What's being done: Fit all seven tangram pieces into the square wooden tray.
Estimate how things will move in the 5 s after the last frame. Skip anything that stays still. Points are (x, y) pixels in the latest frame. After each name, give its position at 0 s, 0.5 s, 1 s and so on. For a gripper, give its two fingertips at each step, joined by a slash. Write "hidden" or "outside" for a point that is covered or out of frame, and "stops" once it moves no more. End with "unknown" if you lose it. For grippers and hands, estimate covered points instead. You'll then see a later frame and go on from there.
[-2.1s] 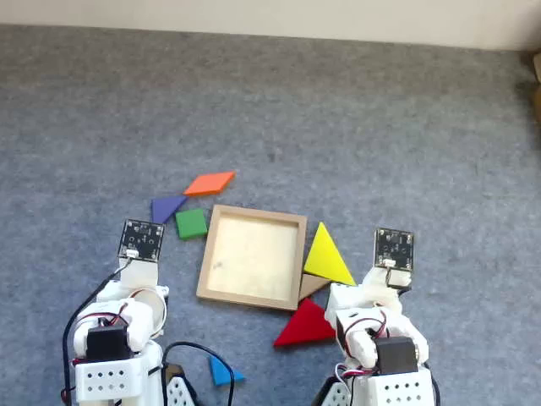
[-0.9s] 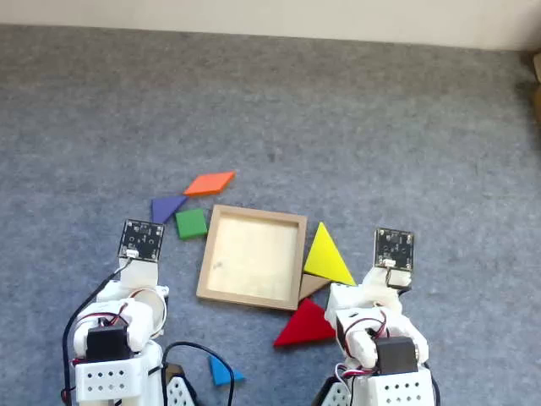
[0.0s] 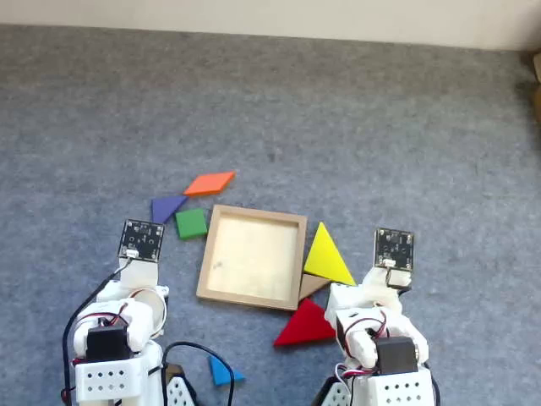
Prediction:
right gripper: (358, 311)/(369, 312) (359, 311)/(369, 312) (361, 310)/(372, 311) (371, 296)/(383, 297) (364, 274)/(381, 274) (335, 265)/(360, 260) (316, 265)/(346, 255) (314, 266)/(345, 255) (313, 266)/(342, 256) (315, 265)/(342, 256) (317, 258)/(342, 253)

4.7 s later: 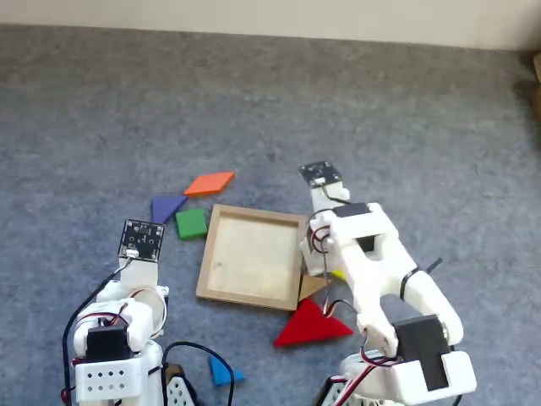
large yellow triangle: (332, 258) hidden hidden hidden hidden (279, 259) stops
right gripper: (318, 263)/(343, 255) (316, 254)/(342, 251) (306, 250)/(332, 249) (284, 252)/(310, 252) (262, 254)/(287, 255) (264, 258)/(289, 257) (267, 260)/(293, 254) (282, 262)/(306, 254) (294, 278)/(316, 266) (298, 302)/(319, 284) (300, 331)/(315, 303)

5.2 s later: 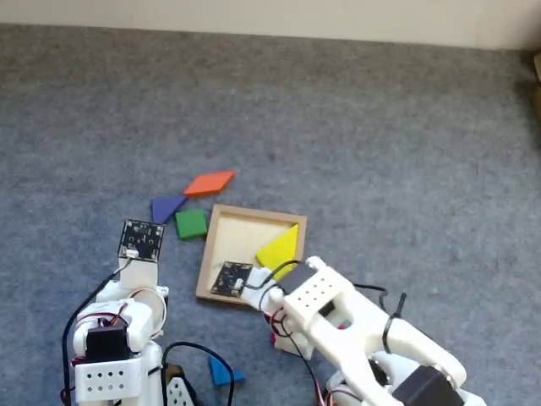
large red triangle: (311, 326) (316, 322) (328, 325) (337, 326) (340, 326) (341, 326) (340, 328) (334, 293) (277, 266) (254, 259) (253, 266)
right gripper: (300, 344)/(312, 310) (303, 339)/(317, 307) (312, 335)/(331, 306) (320, 333)/(341, 307) (324, 332)/(344, 309) (327, 332)/(347, 310) (329, 335)/(347, 313) (323, 299)/(342, 277) (275, 281)/(290, 256) (255, 277)/(268, 251) (253, 284)/(266, 259)

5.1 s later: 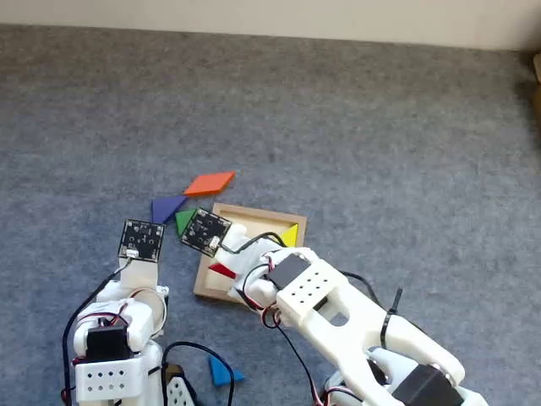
large red triangle: (253, 267) (256, 272) (246, 278) (246, 278) (248, 280) stops
right gripper: (253, 286)/(265, 261) (256, 291)/(269, 266) (258, 297)/(271, 266) (257, 285)/(272, 261) (258, 286)/(273, 264) (275, 285)/(289, 266) (301, 274)/(321, 266) (307, 282)/(331, 283) (306, 290)/(332, 292) (305, 295)/(331, 295) (305, 299)/(329, 298)

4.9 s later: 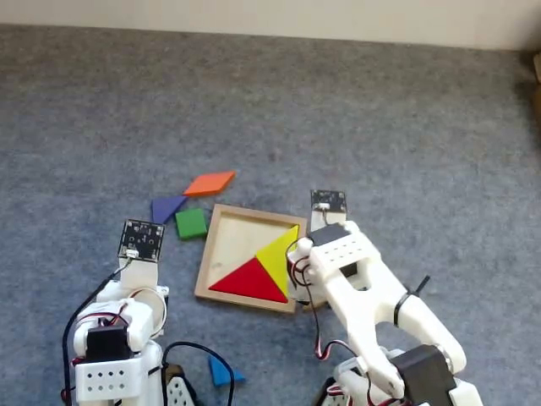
small tan triangle: (316, 296) (315, 300) (314, 304) (314, 294) (296, 273) hidden hidden hidden hidden hidden hidden
right gripper: (304, 299)/(330, 299) (306, 299)/(325, 298) (309, 299)/(320, 298) (309, 289)/(320, 287) (291, 268)/(303, 266) (270, 255)/(282, 252) (255, 251)/(266, 249) (240, 247)/(251, 245) (233, 260)/(244, 257) (232, 264)/(243, 261) (230, 272)/(241, 268)

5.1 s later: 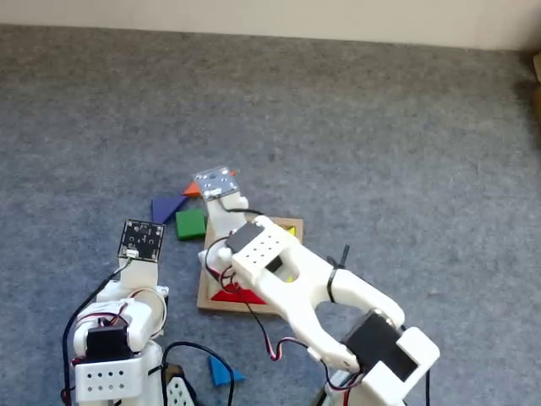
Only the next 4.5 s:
right gripper: (230, 274)/(241, 270) (243, 260)/(254, 255) (245, 255)/(256, 251) (244, 252)/(256, 248) (238, 240)/(250, 235) (261, 228)/(273, 222) (285, 235)/(296, 230) (259, 239)/(270, 233) (252, 249)/(262, 243) (265, 249)/(275, 243)

